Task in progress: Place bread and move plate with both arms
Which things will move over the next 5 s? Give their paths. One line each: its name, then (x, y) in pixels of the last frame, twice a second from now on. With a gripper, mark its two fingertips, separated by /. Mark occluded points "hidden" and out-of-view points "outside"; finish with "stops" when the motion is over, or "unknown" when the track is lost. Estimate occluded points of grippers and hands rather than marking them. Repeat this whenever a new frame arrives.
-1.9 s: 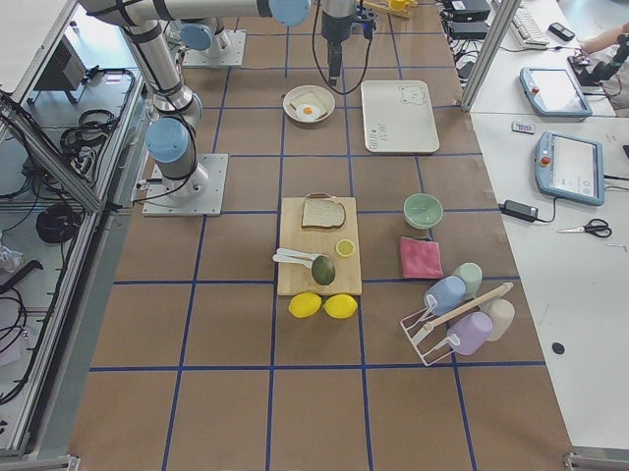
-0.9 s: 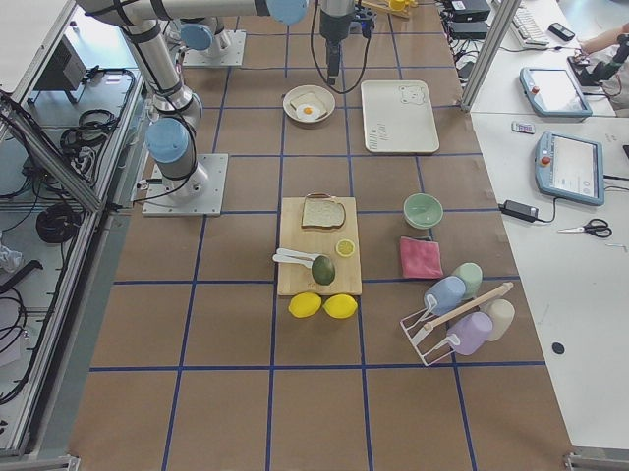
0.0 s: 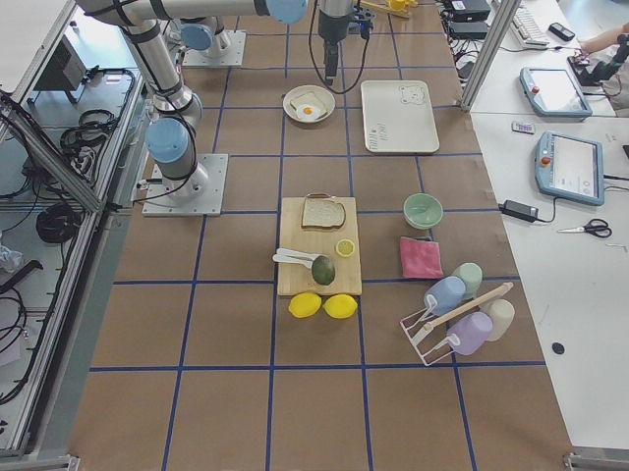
robot's right gripper: (328, 65)/(328, 85) (328, 65)/(328, 85) (327, 65)/(328, 85) (327, 66)/(328, 85) (332, 77)/(332, 96) (339, 119)/(335, 137) (343, 169)/(338, 182) (344, 191)/(339, 203) (344, 196)/(339, 207) (343, 202)/(339, 210) (343, 203)/(339, 211)

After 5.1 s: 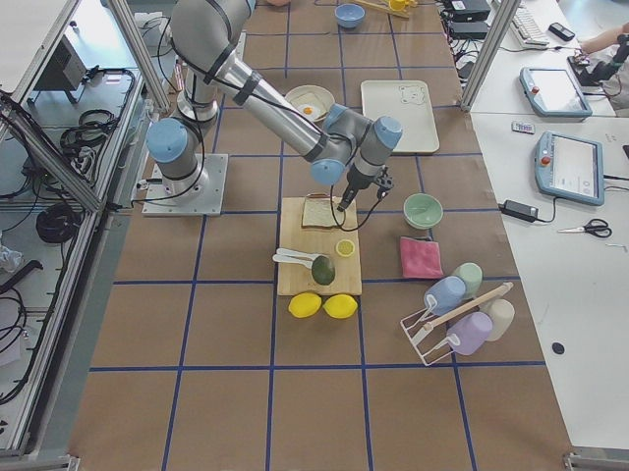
slice of bread: (323, 214) (323, 212) (323, 210) (320, 194) (321, 156) (321, 117) (320, 87) (314, 88) (307, 89) (304, 91) (308, 95)
robot's right gripper: (343, 203)/(339, 211) (340, 207)/(340, 207) (337, 199)/(337, 199) (334, 179)/(334, 180) (342, 147)/(341, 147) (339, 100)/(339, 100) (331, 69)/(331, 69) (320, 64)/(319, 64) (312, 71)/(311, 71) (316, 84)/(316, 85) (321, 87)/(321, 87)

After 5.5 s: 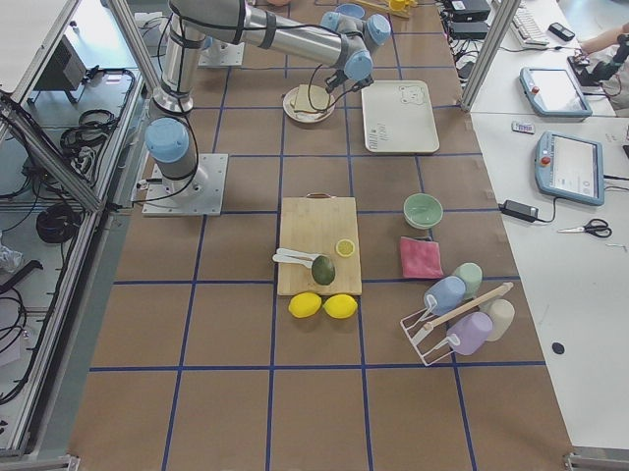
robot's left gripper: outside outside outside outside (321, 13)/(325, 26) (310, 55)/(314, 67) (300, 70)/(305, 83) (300, 78)/(304, 89) (302, 84)/(303, 88) (304, 86)/(304, 86) (313, 82)/(313, 83)
robot's right gripper: (327, 91)/(327, 91) (336, 87)/(324, 94) (350, 83)/(337, 97) (348, 80)/(344, 99) (339, 73)/(342, 91) (338, 68)/(342, 86) (337, 61)/(341, 80) stops

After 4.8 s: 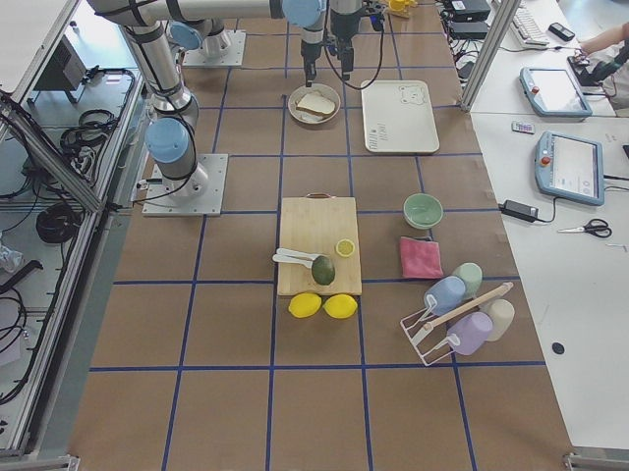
slice of bread: (316, 104) (326, 99) (336, 94) (356, 89) (387, 90) (395, 96) (401, 103) (404, 106) stops
round cream plate: (313, 104) (323, 100) (333, 95) (352, 89) (383, 90) (391, 96) (398, 103) stops
robot's left gripper: (309, 84)/(309, 85) (316, 80)/(317, 81) (323, 77)/(323, 77) (343, 72)/(343, 72) (372, 74)/(372, 74) (388, 83)/(389, 83) (388, 88)/(389, 88) (386, 88)/(388, 89) (380, 77)/(390, 81) (365, 47)/(378, 51) (335, 19)/(346, 24)

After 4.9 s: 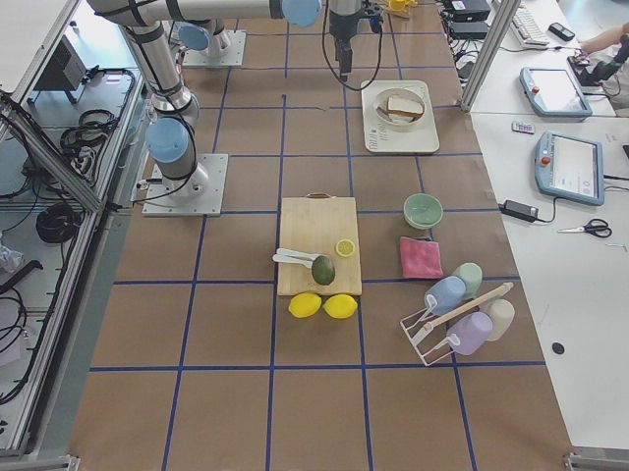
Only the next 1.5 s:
robot's left gripper: (341, 23)/(352, 28) (315, 1)/(324, 8) outside outside

